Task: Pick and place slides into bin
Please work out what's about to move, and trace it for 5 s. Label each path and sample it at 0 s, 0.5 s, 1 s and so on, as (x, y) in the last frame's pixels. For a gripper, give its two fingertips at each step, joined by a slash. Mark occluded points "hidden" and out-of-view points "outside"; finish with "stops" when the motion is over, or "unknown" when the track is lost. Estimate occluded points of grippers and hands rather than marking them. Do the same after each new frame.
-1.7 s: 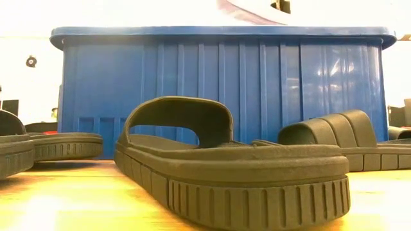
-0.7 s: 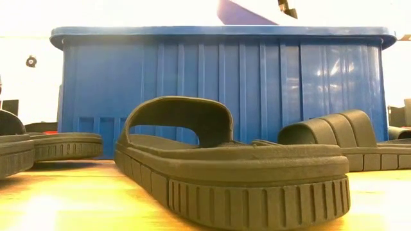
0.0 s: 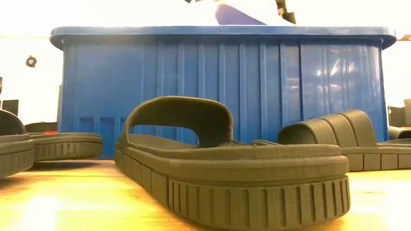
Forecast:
pink slide sandal: (254, 25) (253, 23) (254, 21) (253, 18) (251, 17) (250, 12) (239, 10) (244, 4) hidden hidden hidden
right gripper: (249, 18)/(266, 21) (249, 16)/(266, 18) (249, 14)/(266, 16) (248, 12)/(266, 15) (247, 11)/(265, 13) (244, 8)/(262, 11) (234, 4)/(252, 6) outside outside outside outside

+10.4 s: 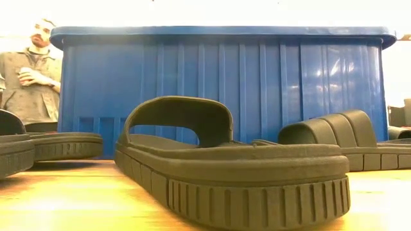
pink slide sandal: hidden hidden hidden hidden hidden (241, 4) (255, 16) (270, 29) hidden hidden hidden
right gripper: outside outside outside outside outside outside outside (268, 24)/(280, 24) (270, 47)/(282, 47) (273, 69)/(284, 69) (280, 87)/(292, 87)

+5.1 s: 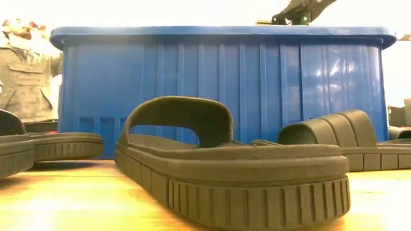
right gripper: (281, 90)/(294, 90) (288, 101)/(305, 101) (279, 100)/(310, 100) (272, 93)/(308, 93) (270, 81)/(305, 81) (265, 61)/(300, 61) (256, 29)/(288, 29) (250, 10)/(281, 10) outside outside outside

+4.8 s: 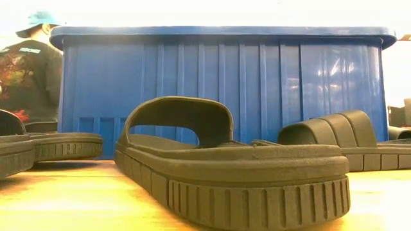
left gripper: outside outside (158, 19)/(163, 19) (164, 19)/(170, 19) stops
right gripper: outside outside outside (358, 3)/(362, 8) (364, 22)/(371, 25) (370, 21)/(373, 26) (368, 16)/(373, 23) (364, 11)/(374, 20) (360, 6)/(374, 18) (343, 13)/(362, 21) (340, 31)/(364, 37)

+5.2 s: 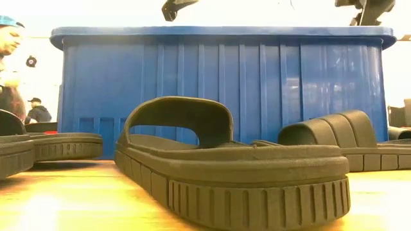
black slide sandal: (398, 139) (398, 139) (398, 139) (398, 139) (398, 139) (398, 139) (395, 138) (394, 136) (393, 135) (389, 133) (384, 128)
right gripper: (344, 42)/(369, 46) (354, 82)/(381, 85) (360, 105)/(385, 108) (366, 119)/(391, 122) (369, 126)/(391, 128) (373, 132)/(392, 133) (380, 133)/(396, 133) (386, 133)/(395, 133) (385, 132)/(392, 132) (378, 128)/(385, 128) (371, 121)/(377, 121)

